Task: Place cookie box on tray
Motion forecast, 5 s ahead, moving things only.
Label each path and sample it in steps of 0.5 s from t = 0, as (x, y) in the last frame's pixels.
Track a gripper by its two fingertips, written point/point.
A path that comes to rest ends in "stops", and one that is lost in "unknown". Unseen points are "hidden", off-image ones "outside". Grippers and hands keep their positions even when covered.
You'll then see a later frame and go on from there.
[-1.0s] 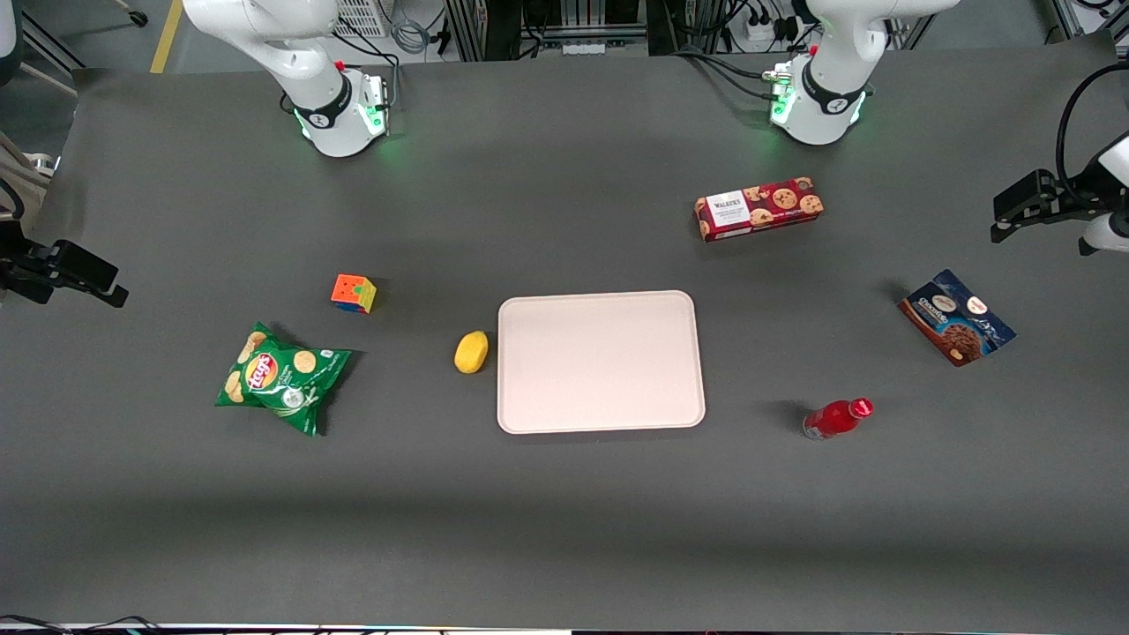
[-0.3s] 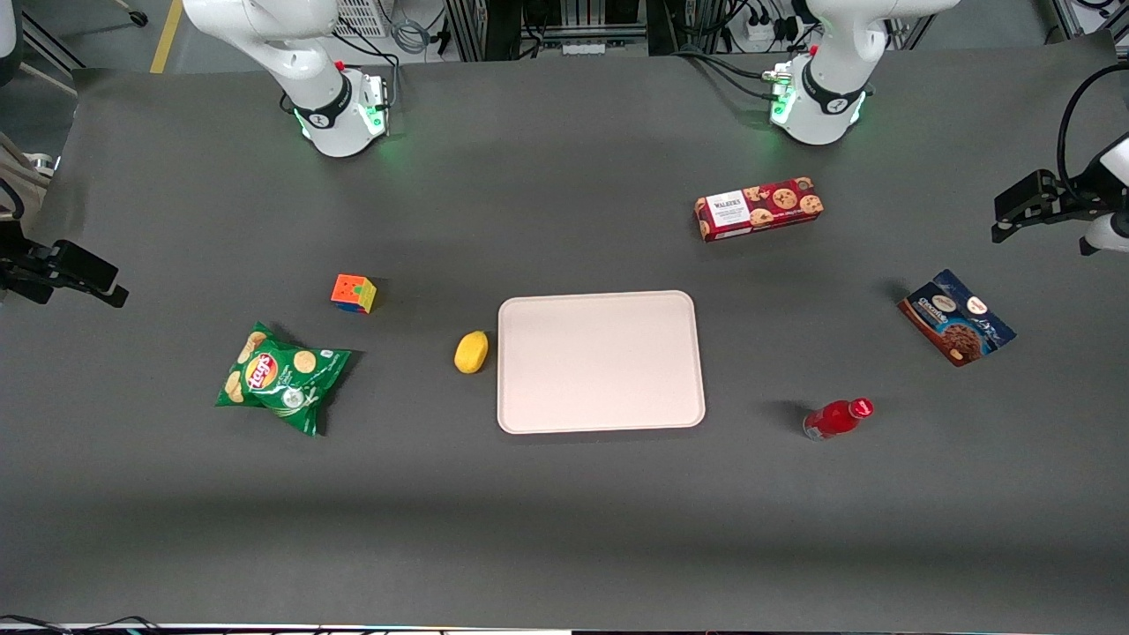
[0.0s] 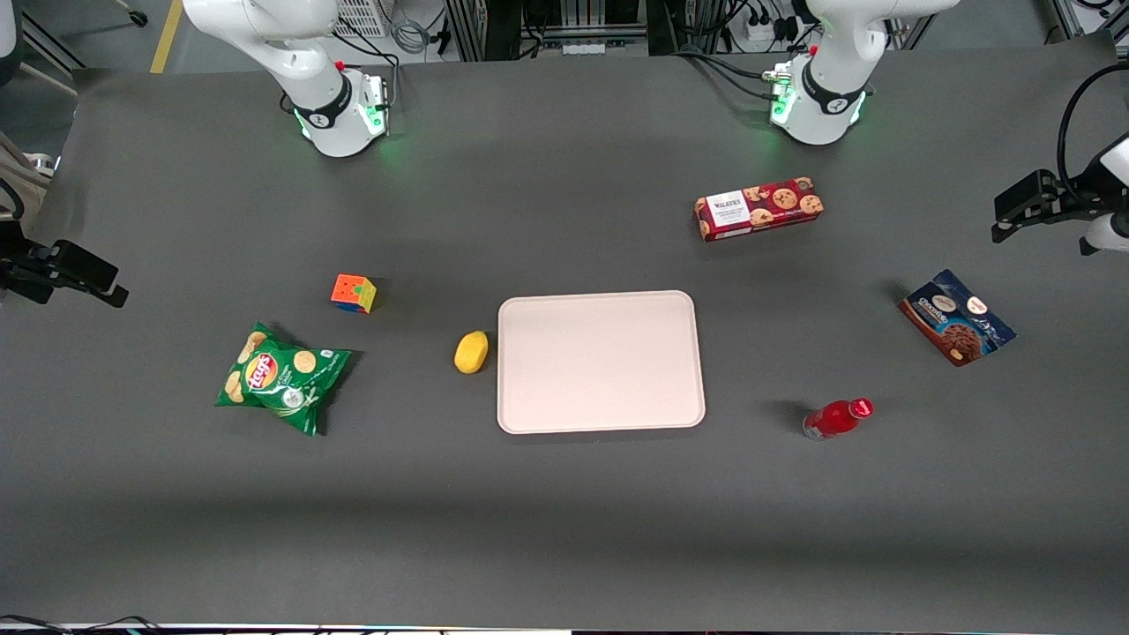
blue cookie box: (956, 317) (956, 317) (956, 317) (956, 317) (956, 317) (956, 318) (956, 320) (975, 323) (1041, 278) (875, 243) (715, 327)
right gripper: (993, 236)/(995, 208) (997, 236)/(1000, 206) (1055, 198)/(1063, 170) (1078, 209)/(1086, 193) (996, 313)/(992, 303) (961, 330)/(956, 318) (956, 324)/(952, 314) (973, 319)/(969, 311) (1049, 276)/(1046, 261) (869, 229)/(865, 212) (710, 321)/(708, 309)

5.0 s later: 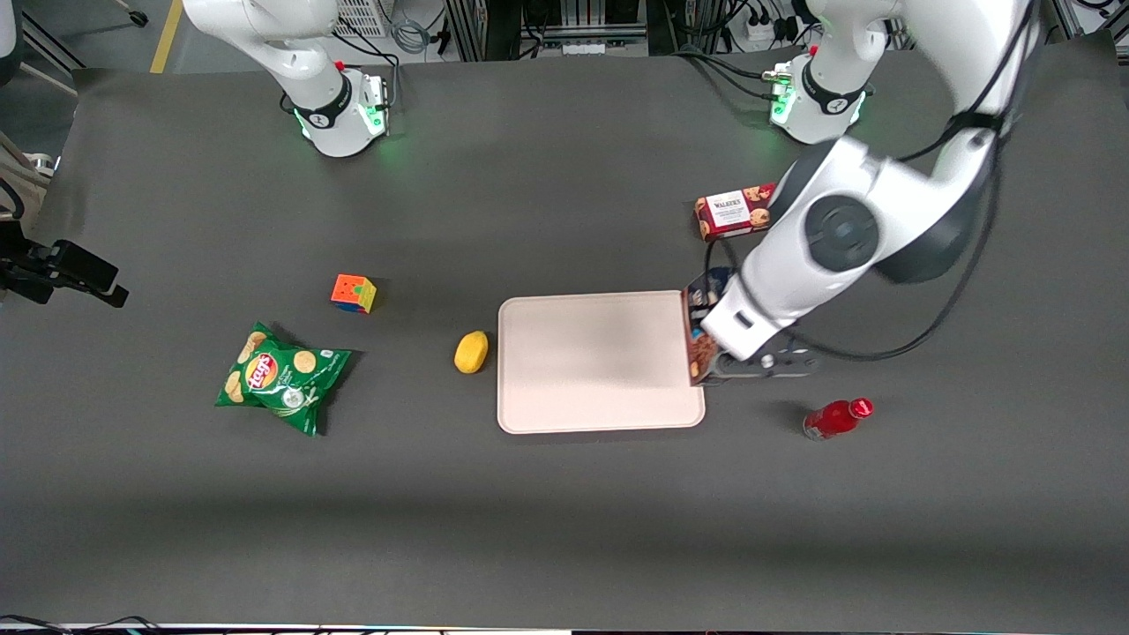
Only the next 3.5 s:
blue cookie box: (709, 330) (688, 356) (690, 376) (679, 373) (656, 374) (637, 376) stops
right gripper: (704, 325)/(702, 312) (681, 349)/(679, 337) (681, 363)/(679, 351) (685, 360)/(682, 345) (756, 331)/(752, 315) (939, 249)/(938, 224) (1035, 202)/(1040, 171) (967, 245)/(967, 217)

